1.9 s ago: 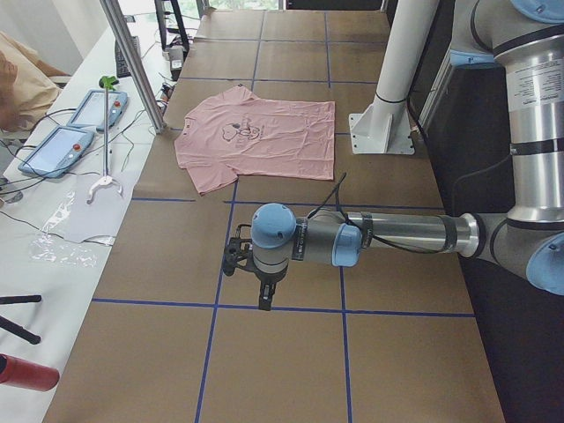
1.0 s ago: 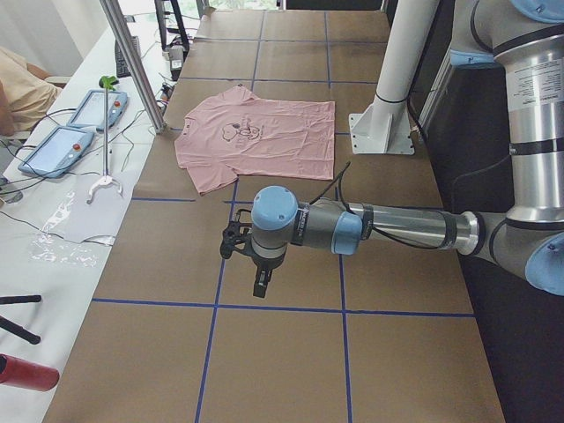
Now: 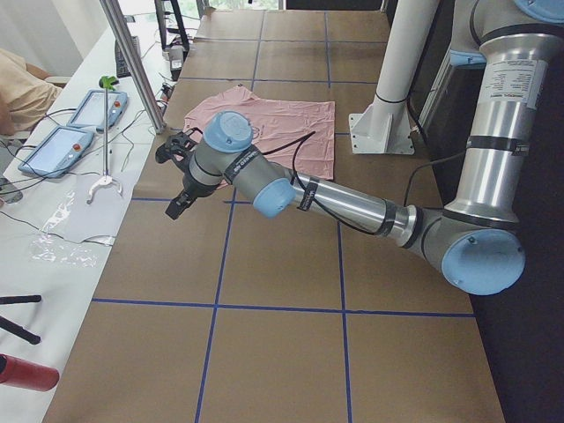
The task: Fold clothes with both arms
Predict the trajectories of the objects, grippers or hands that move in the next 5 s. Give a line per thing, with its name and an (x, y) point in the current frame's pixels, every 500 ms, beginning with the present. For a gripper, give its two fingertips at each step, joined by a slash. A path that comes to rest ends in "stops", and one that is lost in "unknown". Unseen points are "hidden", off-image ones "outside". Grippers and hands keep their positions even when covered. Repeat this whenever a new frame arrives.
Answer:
robot's left gripper: (175, 215)/(198, 193) (191, 204)/(210, 183) (195, 202)/(213, 181) stops
robot's right gripper: (250, 6)/(248, 1) (240, 22)/(241, 16) (236, 56)/(238, 51) (238, 78)/(240, 74) (237, 84)/(240, 79) (236, 86)/(239, 81) (238, 88)/(240, 83) (238, 88)/(240, 85) (237, 88)/(237, 87) (230, 91)/(231, 91) (227, 100)/(227, 100)

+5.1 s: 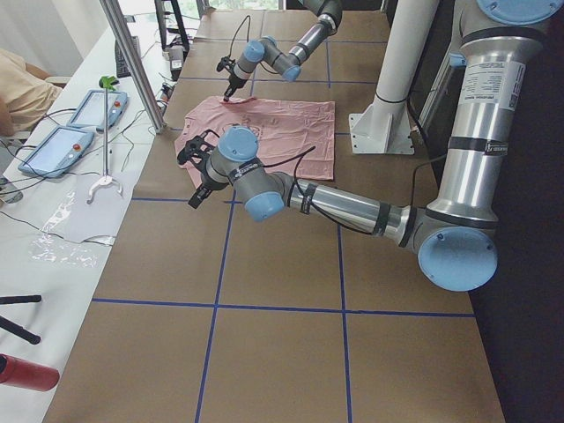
robot's left gripper: (195, 203)/(213, 182) (195, 202)/(213, 182) (201, 198)/(217, 177) (205, 188)/(210, 176) (196, 192)/(200, 181) (199, 194)/(203, 184) (198, 196)/(201, 187) (199, 196)/(201, 188) (202, 194)/(203, 189) (203, 185)/(203, 185) (204, 163)/(204, 162)
robot's right gripper: (226, 102)/(226, 102) (226, 106)/(227, 104) (223, 101)/(228, 91) (227, 65)/(229, 56) (240, 49)/(239, 41) stops

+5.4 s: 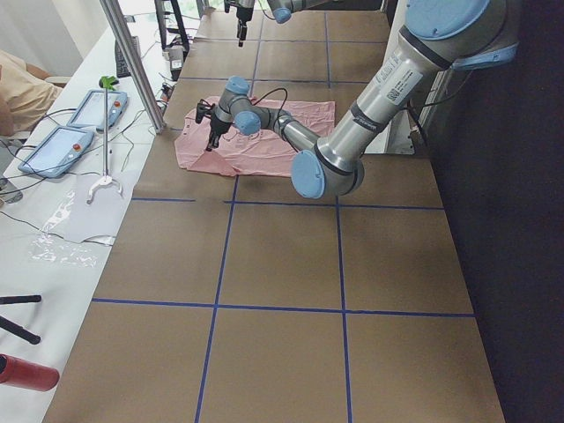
robot's left gripper: (209, 151)/(209, 151) (213, 151)/(213, 148) (223, 144)/(226, 130) (254, 143)/(257, 126) (297, 155)/(298, 138) (323, 173)/(321, 160) (326, 180)/(324, 169) (327, 181)/(326, 171) (329, 180)/(327, 172) stops
robot's right gripper: (241, 49)/(239, 41) (240, 48)/(238, 40) (247, 57)/(247, 50) (281, 77)/(282, 71) (321, 87)/(323, 81) (329, 89)/(331, 83) stops

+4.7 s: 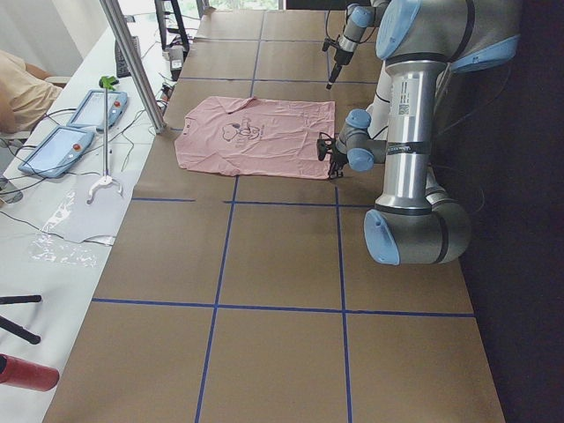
pink t-shirt: (256, 138) (256, 138) (256, 138) (256, 138) (256, 138) (256, 138) (258, 134) (266, 131) (280, 130) (274, 134) (268, 137)
robot's left gripper: (330, 180)/(330, 174) (330, 176)/(330, 175) (330, 173)/(330, 172) (330, 172)/(330, 172) (330, 172)/(330, 172) (330, 172)/(330, 172) (330, 167)/(330, 167) (346, 132)/(346, 131) (348, 101)/(348, 101) (298, 113)/(298, 113) (260, 127)/(260, 127)
robot's right gripper: (328, 89)/(331, 83) (330, 93)/(333, 86) (330, 102)/(332, 96) (331, 104)/(333, 99) (332, 106)/(333, 101) (332, 105)/(333, 103) (330, 100)/(331, 100) (334, 69)/(334, 69) (336, 48)/(336, 48) (307, 59)/(307, 59) (272, 67)/(272, 67)

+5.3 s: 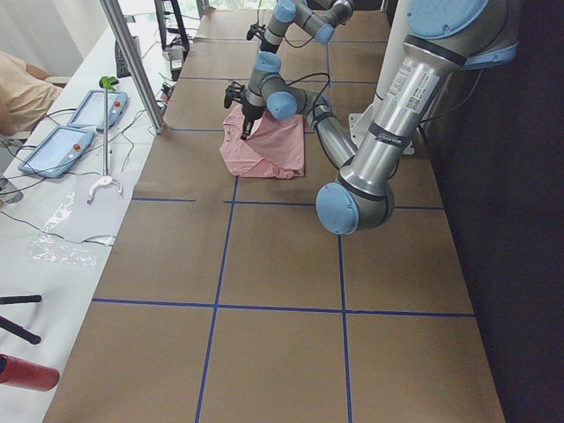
pink t-shirt: (264, 138) (264, 139) (264, 139) (264, 139) (264, 139) (264, 139) (264, 139) (264, 139) (262, 140) (258, 144) (249, 152)
robot's left gripper: (244, 139)/(244, 139) (226, 160)/(227, 160) (231, 167)/(231, 167) (232, 168)/(232, 168) (233, 166)/(237, 156) (268, 172)/(272, 155) (290, 174)/(290, 167) (294, 176)/(294, 169) (295, 173)/(295, 173) (273, 181)/(273, 181) (226, 189)/(226, 189)
robot's right gripper: (258, 75)/(258, 75) (245, 92)/(245, 92) (245, 95)/(245, 95) (245, 96)/(245, 96) (243, 96)/(245, 89) (247, 90)/(249, 79) stops

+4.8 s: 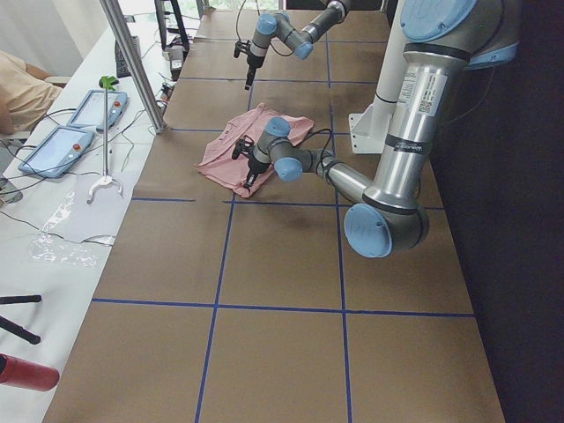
pink t-shirt: (252, 150) (241, 156) (231, 162) (226, 165) (226, 165) (226, 165) (227, 163) (234, 156) (242, 148) (252, 142) (261, 136)
robot's left gripper: (243, 188)/(243, 187) (190, 199)/(190, 199) (177, 205)/(183, 198) (177, 204)/(190, 190) (178, 203)/(190, 189) (178, 203)/(190, 188) (178, 203)/(190, 188) (178, 202)/(190, 188) (181, 200)/(192, 185) stops
robot's right gripper: (247, 91)/(250, 80) (247, 91)/(250, 80) (245, 93)/(249, 83) (232, 115)/(238, 106) (236, 131)/(240, 123) (239, 134)/(242, 127) (242, 132)/(242, 131) (243, 128)/(244, 128) (262, 113)/(263, 113) (287, 109)/(287, 109) (290, 108)/(290, 108)

